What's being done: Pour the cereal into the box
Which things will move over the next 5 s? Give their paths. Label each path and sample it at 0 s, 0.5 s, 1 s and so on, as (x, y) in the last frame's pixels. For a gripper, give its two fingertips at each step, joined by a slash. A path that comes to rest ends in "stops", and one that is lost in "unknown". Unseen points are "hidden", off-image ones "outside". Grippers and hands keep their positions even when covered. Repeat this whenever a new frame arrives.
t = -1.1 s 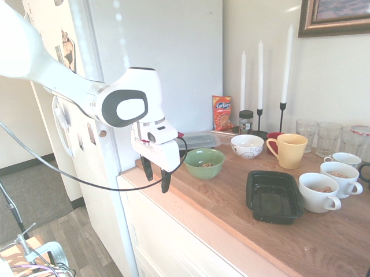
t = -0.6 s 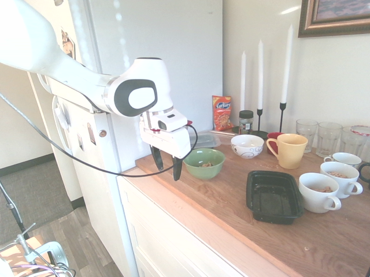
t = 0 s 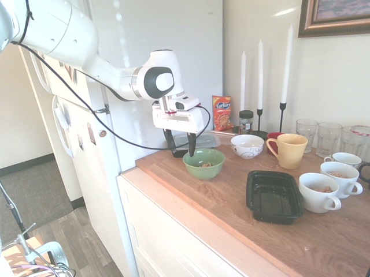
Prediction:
green bowl: (203, 163) (203, 163) (203, 163) (203, 163) (205, 163) (206, 163) (213, 156) (222, 146) (231, 136) (245, 143) (250, 149)
cereal: (206, 167) (206, 167) (206, 167) (206, 167) (207, 167) (208, 167) (213, 161) (221, 151) (229, 141) (243, 152) (249, 157)
gripper: (193, 154)/(176, 150) (200, 154)/(184, 151) (200, 162)/(184, 157) (202, 167)/(187, 162) (201, 167)/(193, 164) (199, 163)/(195, 162) (197, 154)/(196, 153) (204, 131)/(203, 131) (217, 129)/(216, 129) (232, 134)/(231, 133) (238, 135)/(237, 134)

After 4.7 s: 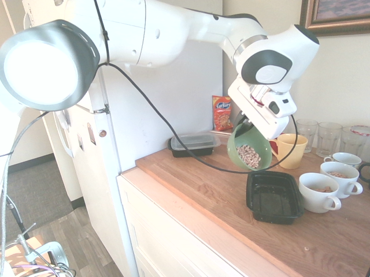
green bowl: (249, 147) (251, 151) (251, 153) (253, 158) (258, 163) (263, 166) (266, 167) (264, 165) (254, 147) (236, 136) (217, 140)
cereal: (248, 156) (250, 158) (251, 162) (256, 169) (266, 184) (270, 194) (271, 196) (271, 197) (271, 198) stops
gripper: (236, 135)/(236, 134) (240, 135)/(239, 133) (239, 137)/(239, 136) (244, 138)/(244, 137) (251, 144)/(251, 142) (257, 145)/(257, 143) (260, 145)/(260, 144) (259, 144)/(259, 143) (245, 124)/(244, 123) (222, 128)/(221, 127) (206, 138)/(205, 138)

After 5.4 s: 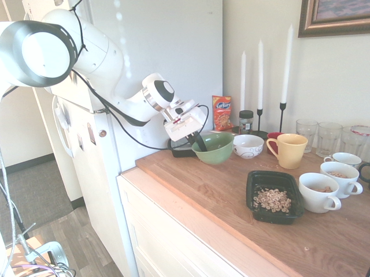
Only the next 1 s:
green bowl: (213, 148) (209, 156) (207, 160)
gripper: (206, 150)/(205, 150) (199, 158)/(198, 158) (199, 160)/(198, 160)

